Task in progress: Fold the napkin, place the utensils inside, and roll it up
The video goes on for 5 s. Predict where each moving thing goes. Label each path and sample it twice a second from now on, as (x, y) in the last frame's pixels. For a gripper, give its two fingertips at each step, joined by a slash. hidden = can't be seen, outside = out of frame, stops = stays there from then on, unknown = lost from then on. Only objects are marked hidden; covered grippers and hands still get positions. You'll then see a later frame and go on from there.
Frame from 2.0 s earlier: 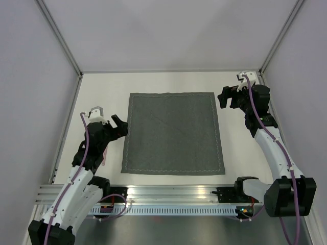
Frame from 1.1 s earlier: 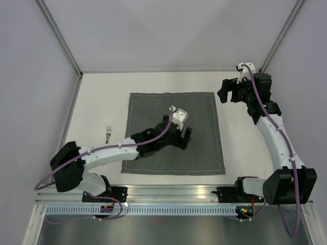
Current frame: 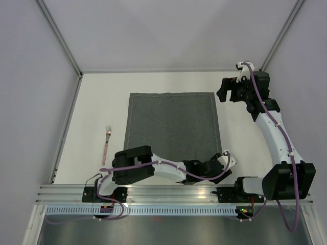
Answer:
dark gray cloth napkin: (173, 133) (173, 133) (173, 133) (174, 134) (176, 135) (171, 132) (163, 128) (160, 125) (158, 123) stops
robot's left gripper: (220, 166)/(226, 174) (222, 170)/(227, 178) (224, 171)/(224, 171) (226, 173)/(226, 173) (225, 165)/(225, 165) (205, 132)/(205, 132) (176, 108)/(176, 108) (158, 92)/(158, 92) (151, 92)/(151, 92) (147, 86)/(147, 86) (144, 89)/(144, 89)
robot's right gripper: (218, 92)/(234, 90) (218, 93)/(234, 91) (218, 93)/(234, 91) (218, 94)/(234, 91) (218, 95)/(234, 92) (217, 96)/(232, 94) (216, 97)/(231, 94) (215, 98)/(230, 95) stops

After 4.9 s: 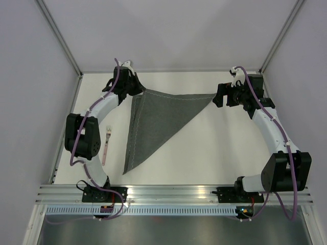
fork with pink handle: (106, 145) (106, 145) (106, 145) (106, 145) (106, 145) (106, 145) (106, 145) (106, 145) (106, 145) (108, 140) (111, 132)
robot's left gripper: (145, 89)/(145, 89) (143, 88)/(143, 88) (141, 84)/(141, 84) (140, 87)/(140, 87) (141, 91)/(141, 91) (134, 93)/(143, 90) (113, 107)/(123, 103) (99, 132)/(108, 126) (103, 141)/(110, 138) (105, 140)/(107, 139) (111, 123)/(112, 123)
robot's right gripper: (214, 100)/(228, 97) (214, 100)/(228, 97) (214, 100)/(228, 98) (214, 101)/(228, 98) (213, 102)/(228, 99) (213, 102)/(227, 99) (212, 103)/(226, 100) (210, 104)/(224, 101) stops

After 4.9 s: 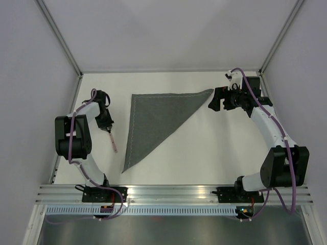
fork with pink handle: (110, 134) (112, 127) (114, 120) (115, 119) (117, 112) (153, 115) (168, 126) (170, 128) stops
robot's left gripper: (109, 130)/(110, 130) (111, 117)/(116, 115) (113, 123)/(117, 122) (116, 124)/(118, 124) (117, 119)/(117, 119) (156, 113)/(157, 113) (168, 129)/(168, 130) stops

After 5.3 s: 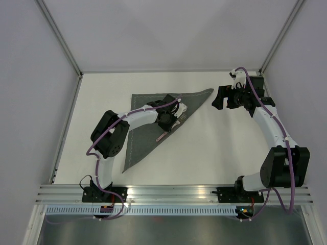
robot's left gripper: (169, 130)/(169, 131) (169, 130)/(169, 131) (169, 130)/(170, 130) (168, 129)/(171, 131) (165, 120)/(171, 124) (114, 87)/(127, 86) (101, 99)/(113, 95) (102, 102)/(114, 99) (105, 104)/(117, 101) (107, 104)/(119, 101) (108, 105)/(120, 102)
robot's right gripper: (213, 104)/(227, 101) (213, 104)/(227, 101) (213, 104)/(227, 101) (213, 104)/(226, 101) (212, 104)/(226, 101) (178, 124)/(187, 114) (148, 167)/(150, 156) (135, 176)/(135, 165) (131, 178)/(131, 169) (128, 176)/(127, 167) (125, 174)/(125, 168)

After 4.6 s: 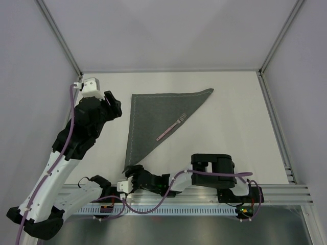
dark gray cloth napkin: (156, 121) (156, 121) (156, 121) (158, 119) (160, 115) (164, 112) stops
robot's left gripper: (107, 105)/(119, 102) (108, 105)/(120, 102) (108, 105)/(120, 102) (109, 105)/(122, 103) (113, 104)/(125, 101) (117, 104)/(129, 102) (120, 103)/(132, 102) (122, 103)/(134, 101) (124, 105)/(136, 104) (127, 106)/(139, 105) (127, 106)/(140, 105)
robot's right gripper: (127, 176)/(127, 167) (125, 173)/(125, 169) (125, 169)/(125, 169) (123, 149)/(123, 149) (144, 127)/(144, 127) (169, 112)/(169, 112) (175, 112)/(175, 112) (179, 114)/(179, 114) (180, 114)/(185, 110) (202, 94)/(211, 93) (206, 93)/(215, 97)

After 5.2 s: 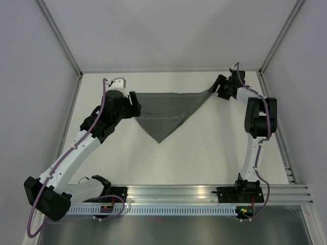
dark gray cloth napkin: (166, 111) (166, 111) (166, 111) (166, 111) (164, 112) (160, 114) (158, 114) stops
robot's right gripper: (209, 91)/(218, 95) (210, 90)/(216, 94) (209, 92)/(211, 94) (210, 92)/(210, 92) (191, 84)/(191, 84) (166, 110)/(166, 110) (160, 119)/(160, 119) (159, 124)/(159, 124) (157, 131)/(160, 124) (155, 127)/(159, 119) (157, 127)/(163, 120)

